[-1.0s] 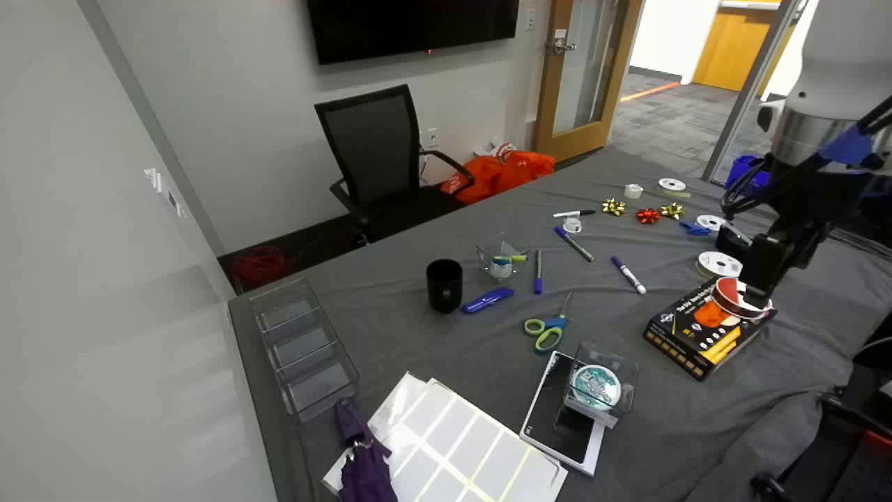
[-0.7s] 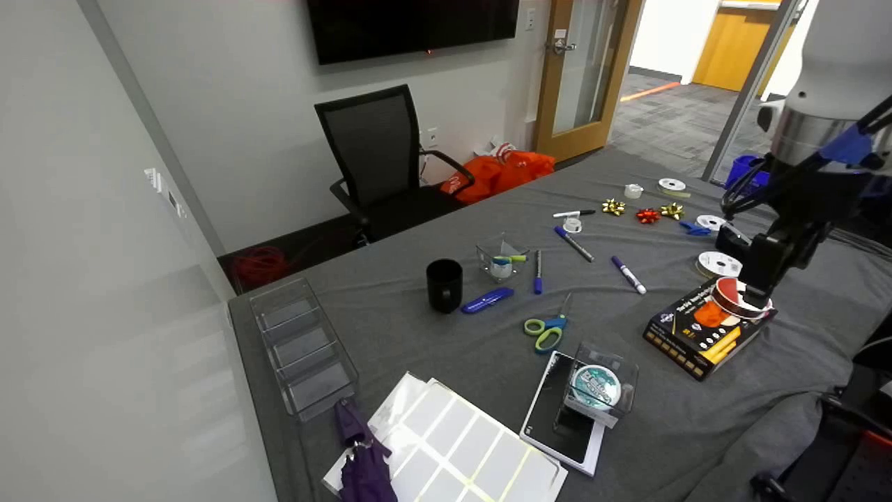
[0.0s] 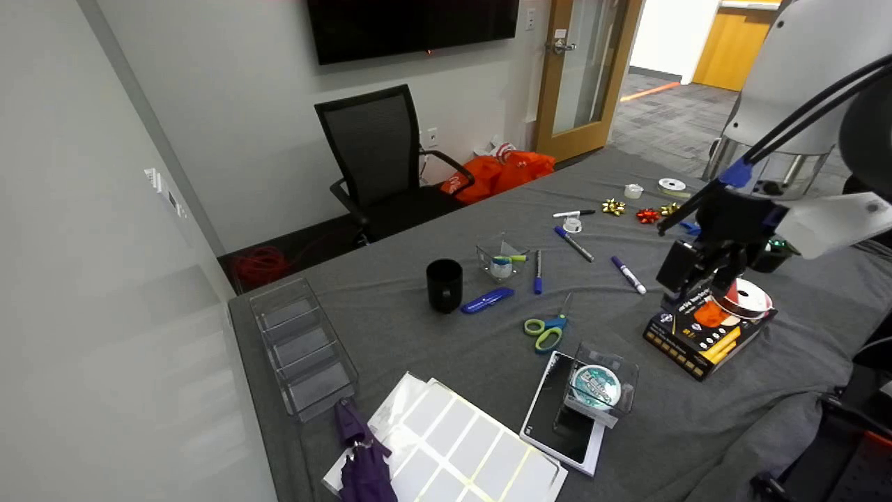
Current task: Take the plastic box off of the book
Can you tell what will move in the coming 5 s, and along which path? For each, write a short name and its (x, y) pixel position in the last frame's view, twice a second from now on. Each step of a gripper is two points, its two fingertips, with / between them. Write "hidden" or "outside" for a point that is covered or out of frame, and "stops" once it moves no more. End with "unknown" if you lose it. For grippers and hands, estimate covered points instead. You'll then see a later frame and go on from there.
gripper: (713, 289)/(670, 305) (668, 317)/(621, 317) (653, 330)/(608, 327) (673, 343)/(624, 345) (672, 353)/(622, 358) (668, 358)/(620, 366) (658, 355)/(621, 362) (637, 355)/(624, 357) (630, 351)/(614, 354) (616, 354)/(613, 354) (611, 360)/(608, 361)

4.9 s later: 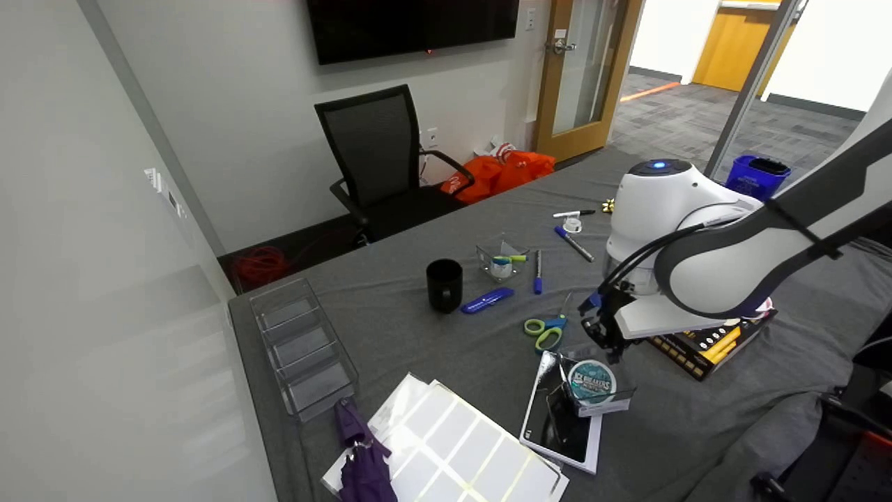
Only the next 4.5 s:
clear plastic box with mint tin: (595, 379) (574, 356) (551, 328) (528, 301) (511, 283) (507, 294) (505, 303) (505, 309) (506, 315) (506, 318)
gripper: (613, 357)/(610, 357) (596, 339)/(593, 339) (567, 277)/(564, 277) (558, 249)/(555, 249) (526, 266)/(524, 267) (524, 275)/(522, 276) (520, 286)/(518, 287) (519, 298)/(516, 299) (523, 288)/(503, 293) (538, 262)/(498, 272)

